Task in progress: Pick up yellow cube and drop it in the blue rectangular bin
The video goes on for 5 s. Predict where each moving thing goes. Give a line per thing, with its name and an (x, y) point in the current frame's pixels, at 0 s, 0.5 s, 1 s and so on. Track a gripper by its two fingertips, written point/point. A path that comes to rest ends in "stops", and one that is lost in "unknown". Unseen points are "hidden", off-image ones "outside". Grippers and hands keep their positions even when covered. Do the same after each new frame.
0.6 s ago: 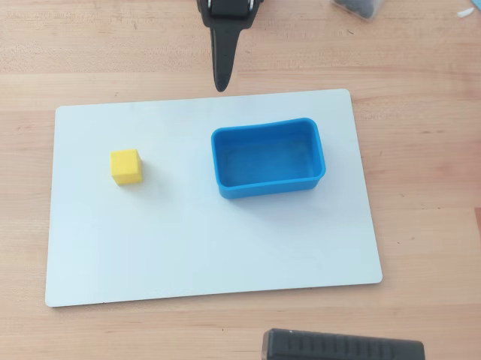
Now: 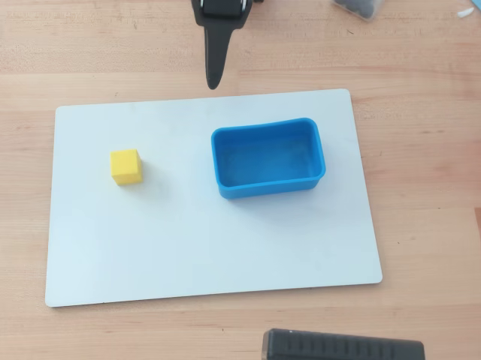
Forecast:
yellow cube: (126, 167) (126, 167) (126, 167) (126, 167) (126, 167) (126, 167) (127, 168) (123, 164) (162, 158) (212, 152) (262, 146)
gripper: (214, 90)/(214, 90) (183, 75)/(183, 75) (148, 89)/(148, 89) (121, 135)/(121, 135) (122, 156)/(122, 157) (129, 147)/(131, 170) (130, 147)/(131, 172) (126, 161)/(126, 175) (162, 162)/(162, 177) (250, 155)/(253, 170) (274, 136)/(277, 151)

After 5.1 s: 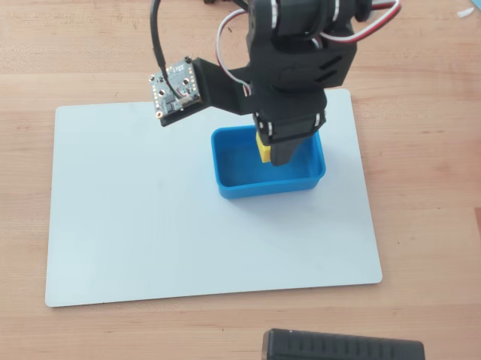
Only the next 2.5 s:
yellow cube: (272, 145) (280, 150) (289, 156) (294, 159) stops
gripper: (274, 138)/(277, 153) (284, 133)/(289, 151) (277, 94)/(278, 96) (244, 71)/(244, 71) (236, 87)/(236, 87) unknown

